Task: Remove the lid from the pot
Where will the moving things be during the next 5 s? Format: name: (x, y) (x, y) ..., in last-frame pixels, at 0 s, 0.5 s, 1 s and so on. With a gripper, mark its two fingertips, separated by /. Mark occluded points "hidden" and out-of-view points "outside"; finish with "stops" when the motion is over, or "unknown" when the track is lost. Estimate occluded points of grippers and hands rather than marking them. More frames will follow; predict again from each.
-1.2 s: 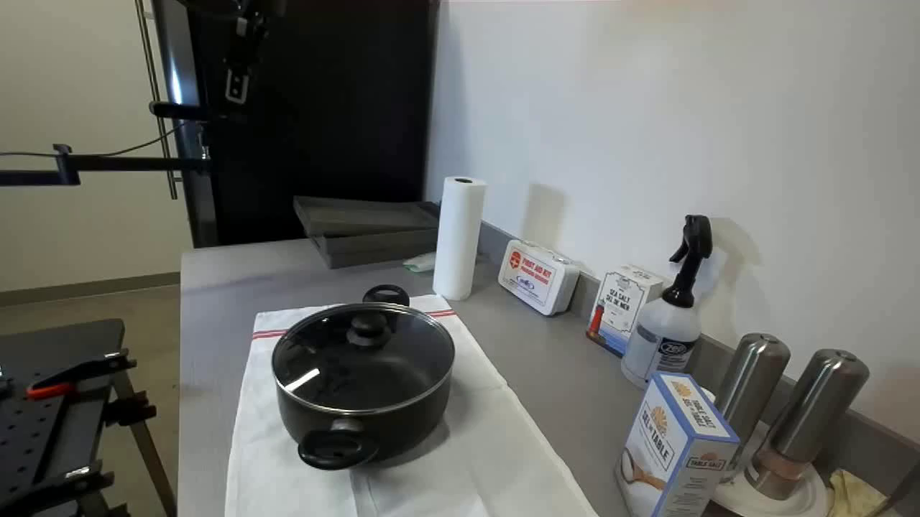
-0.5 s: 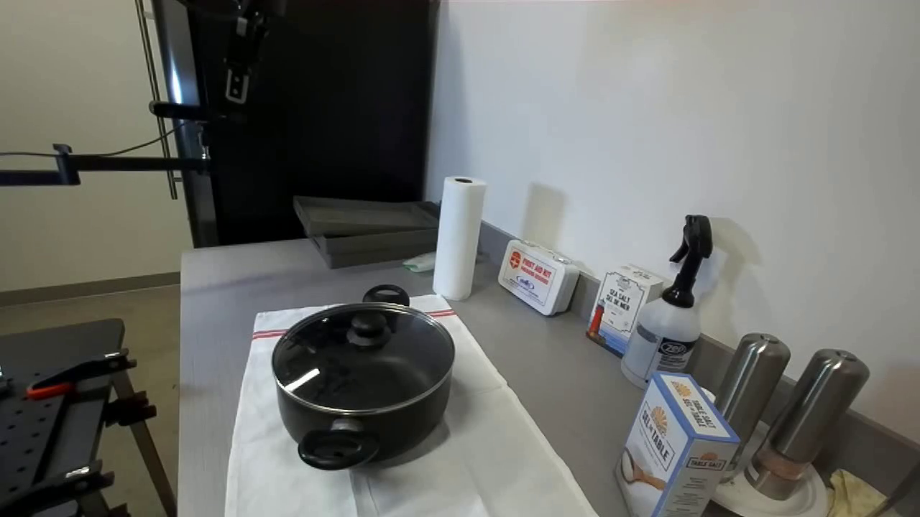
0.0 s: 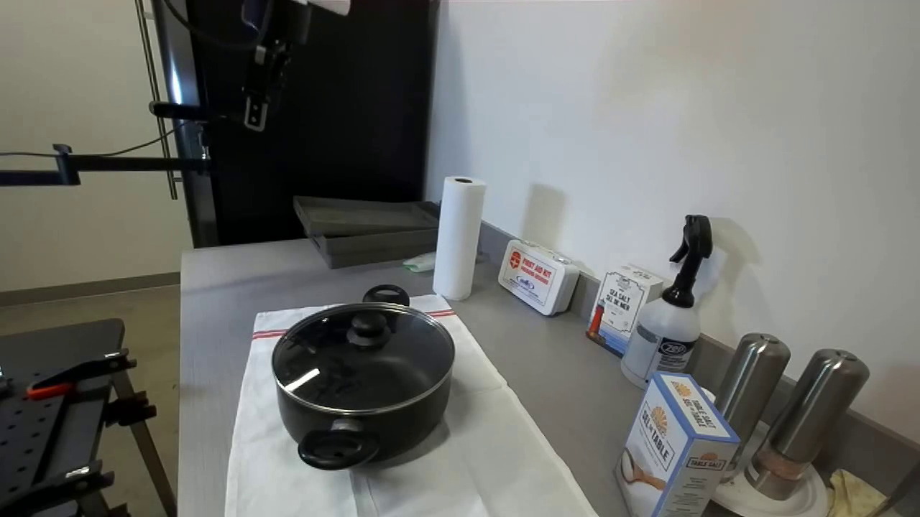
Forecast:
glass pot lid: (364, 356) (364, 356) (364, 356) (364, 356) (364, 356) (364, 356) (364, 356) (365, 356) (368, 341) (354, 312) (328, 285)
gripper: (257, 130)/(271, 115) (292, 194)/(314, 176) (299, 251)/(333, 229) (307, 288)/(349, 264) (318, 315)/(362, 288) (334, 330)/(376, 302) (351, 340)/(386, 314) (363, 340)/(384, 324) (366, 330)/(386, 314) (359, 290)/(375, 277) (330, 266)/(341, 255)

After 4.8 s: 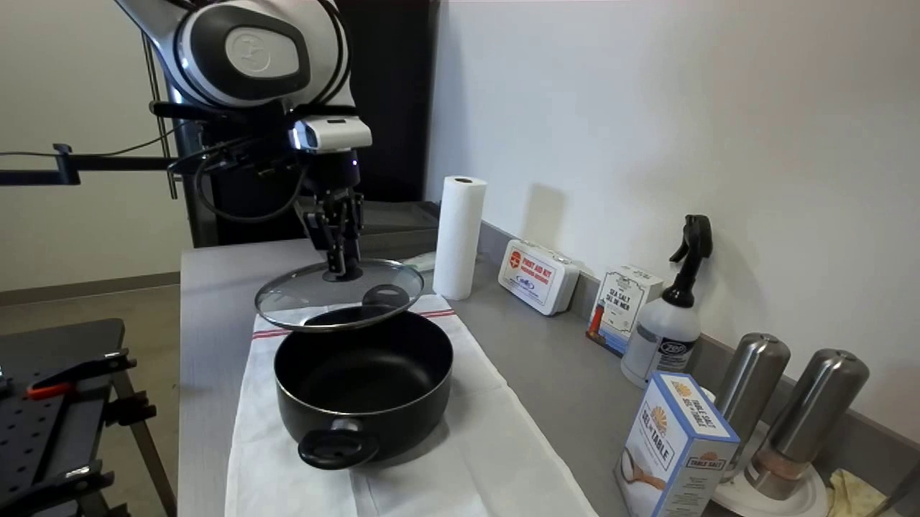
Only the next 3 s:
glass pot lid: (339, 293) (311, 275) (290, 289) (297, 301) (303, 314) (313, 325) (316, 327)
gripper: (341, 275)/(354, 264) (315, 257)/(323, 248) (298, 272)/(302, 263) (301, 286)/(303, 275) (311, 300)/(312, 288) (322, 315)/(321, 303) (324, 315)/(322, 300)

